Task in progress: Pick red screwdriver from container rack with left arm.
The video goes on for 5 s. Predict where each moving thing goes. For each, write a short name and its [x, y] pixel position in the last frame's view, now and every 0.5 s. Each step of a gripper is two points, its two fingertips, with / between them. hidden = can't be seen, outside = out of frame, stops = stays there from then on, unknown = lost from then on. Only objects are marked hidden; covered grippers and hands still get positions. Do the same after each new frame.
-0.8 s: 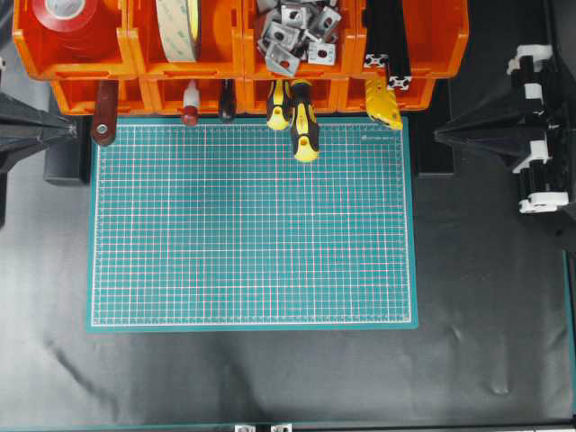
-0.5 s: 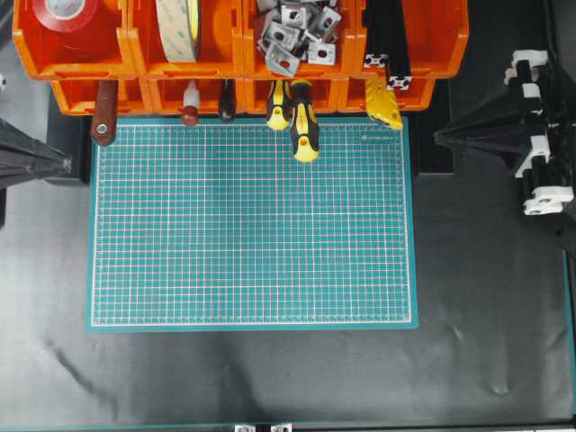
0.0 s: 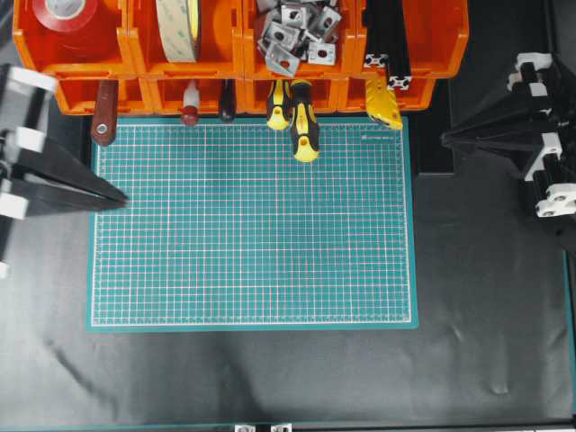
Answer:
red and white screwdriver: [191, 79] [191, 79] [191, 79] [191, 79] [191, 79] [191, 79] [191, 79] [191, 79] [191, 79] [197, 109] [206, 212]
robot's left gripper: [127, 193]/[125, 201] [208, 219]/[206, 225] [187, 149]/[187, 154] [186, 152]/[186, 157] [192, 130]/[192, 135] [205, 109]/[202, 158] [193, 84]/[192, 141] [197, 81]/[197, 139] [194, 89]/[195, 122] [205, 121]/[205, 144] [195, 230]/[195, 250]
robot's right gripper: [449, 143]/[447, 134] [451, 152]/[449, 142] [449, 156]/[447, 146] [449, 164]/[447, 154] [456, 165]/[455, 155] [458, 168]/[456, 158] [457, 170]/[456, 160] [457, 171]/[456, 161] [458, 173]/[457, 163] [460, 173]/[458, 163] [471, 167]/[469, 158]

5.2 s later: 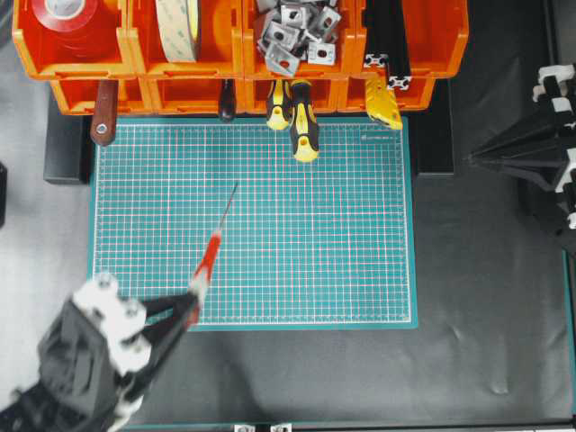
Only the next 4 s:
red and white screwdriver: [209, 263] [249, 268] [270, 249] [278, 228] [297, 245] [310, 247] stops
robot's left gripper: [194, 295]/[191, 312] [236, 299]/[228, 312] [265, 264]/[255, 277] [273, 246]/[262, 263] [271, 233]/[249, 279] [210, 220]/[209, 286] [115, 172]/[115, 247] [34, 103]/[34, 182] [38, 109]/[37, 187]
robot's right gripper: [477, 164]/[475, 154] [483, 162]/[480, 153] [483, 162]/[481, 153] [485, 161]/[483, 152] [485, 162]/[482, 153] [486, 162]/[483, 153] [486, 162]/[484, 152] [490, 157]/[487, 147] [491, 156]/[488, 146]

